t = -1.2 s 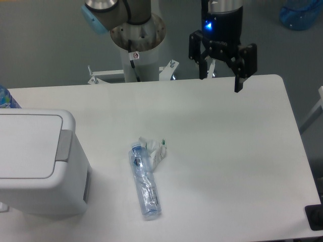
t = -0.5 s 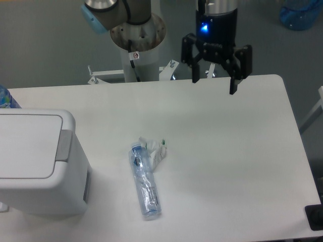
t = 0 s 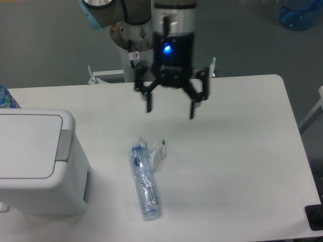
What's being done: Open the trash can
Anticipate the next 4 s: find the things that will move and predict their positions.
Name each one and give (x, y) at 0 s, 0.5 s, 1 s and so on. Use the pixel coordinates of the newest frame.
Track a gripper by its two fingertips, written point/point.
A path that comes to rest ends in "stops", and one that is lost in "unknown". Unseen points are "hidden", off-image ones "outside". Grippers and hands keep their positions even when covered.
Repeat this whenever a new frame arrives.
gripper: (192, 115)/(153, 110) (136, 141)/(97, 133) (107, 157)/(68, 149) (101, 159)/(63, 150) (102, 159)/(64, 151) (102, 160)/(64, 151) (103, 161)/(65, 152) (103, 159)/(64, 151) (136, 154)/(91, 149)

